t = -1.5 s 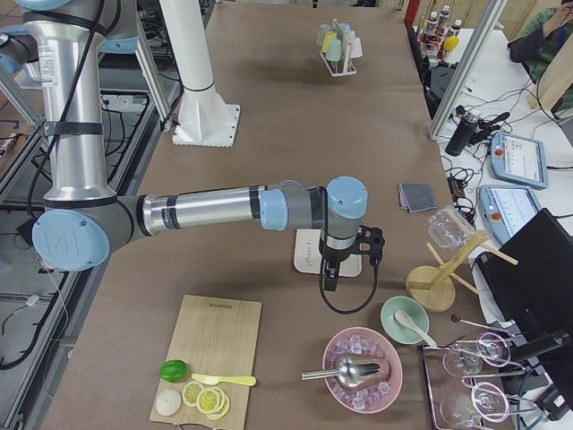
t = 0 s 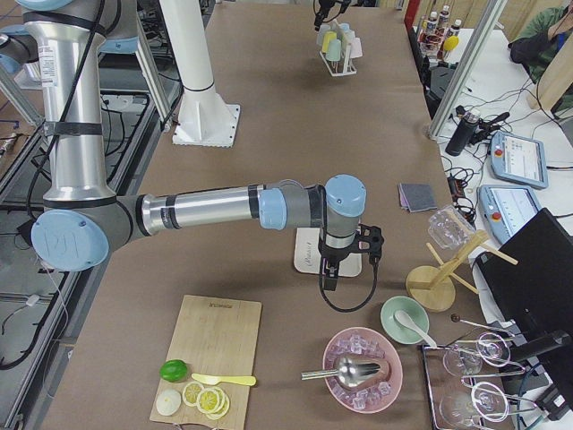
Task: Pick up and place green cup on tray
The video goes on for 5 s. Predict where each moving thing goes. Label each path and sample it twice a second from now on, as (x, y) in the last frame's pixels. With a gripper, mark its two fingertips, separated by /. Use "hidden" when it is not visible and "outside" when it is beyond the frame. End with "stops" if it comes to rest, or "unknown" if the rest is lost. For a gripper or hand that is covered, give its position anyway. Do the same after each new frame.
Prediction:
robot's left gripper: (323, 21)/(315, 33) (330, 28)/(314, 37) (337, 30)/(319, 33) (338, 35)/(320, 35) (338, 42)/(321, 39) (339, 47)/(322, 43) (340, 52)/(324, 47) (339, 52)/(324, 48) (339, 51)/(325, 48) stops
robot's right gripper: (331, 256)/(329, 286) (326, 260)/(323, 290) (326, 263)/(322, 293) (331, 269)/(325, 299) (320, 263)/(316, 291) (314, 258)/(314, 285) (315, 262)/(318, 287) (324, 263)/(328, 288) (326, 262)/(329, 283) (326, 266)/(327, 280) (325, 269)/(326, 279)

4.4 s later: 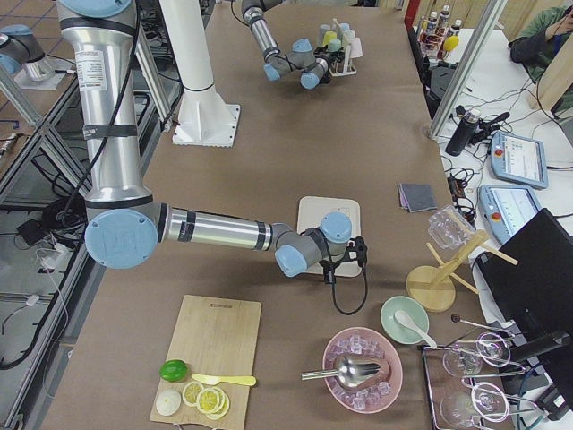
pale green cup: (334, 50) (334, 49) (335, 49) (332, 45) (327, 39) (321, 33) (321, 41) (328, 59) (339, 74) (349, 88) hidden
cream rectangular tray: (329, 236) (327, 236) (325, 236) (330, 221) (341, 193) (353, 166) (350, 141) (339, 127) stops
robot's left gripper: (340, 51)/(326, 48) (342, 50)/(328, 47) (342, 49)/(330, 46) (341, 44)/(329, 42) (338, 35)/(325, 32) (329, 31)/(316, 29) (321, 33)/(309, 39) (323, 59)/(317, 72) (340, 76)/(338, 88) (351, 90)/(351, 101) (352, 103)/(353, 113)
robot's right gripper: (326, 266)/(328, 280) (325, 268)/(327, 279) (324, 271)/(325, 279) (325, 272)/(325, 273) (332, 243)/(332, 245) (357, 202)/(357, 203) (351, 167)/(351, 168) (337, 149)/(337, 150) (338, 146)/(338, 148) (336, 148)/(336, 149) (335, 145)/(336, 155)

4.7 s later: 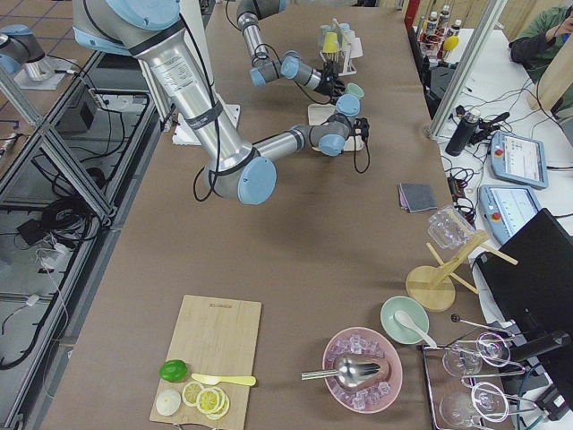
pale green cup: (353, 93) hidden hidden hidden hidden hidden (338, 118) stops
robot's left gripper: (351, 95)/(351, 106) (352, 106)/(353, 115) (349, 112)/(350, 122) (347, 113)/(350, 123) (344, 114)/(347, 124) (341, 116)/(344, 126) (338, 113)/(341, 126) (338, 103)/(341, 116) (346, 91)/(347, 104) (369, 63)/(363, 79) (375, 32)/(371, 46)
robot's right gripper: (336, 149)/(336, 150) (337, 142)/(338, 157) (346, 138)/(346, 158) (358, 146)/(361, 168) (350, 189)/(357, 212) (320, 241)/(328, 268) (310, 269)/(313, 299) (310, 274)/(311, 305) (315, 263)/(311, 293) (309, 270)/(303, 300) (303, 278)/(295, 309)

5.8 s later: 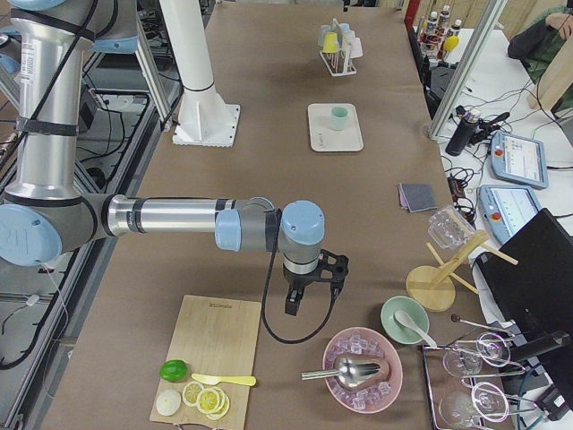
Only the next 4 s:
robot's left gripper: (343, 5)/(344, 15) outside/(328, 3) outside stops

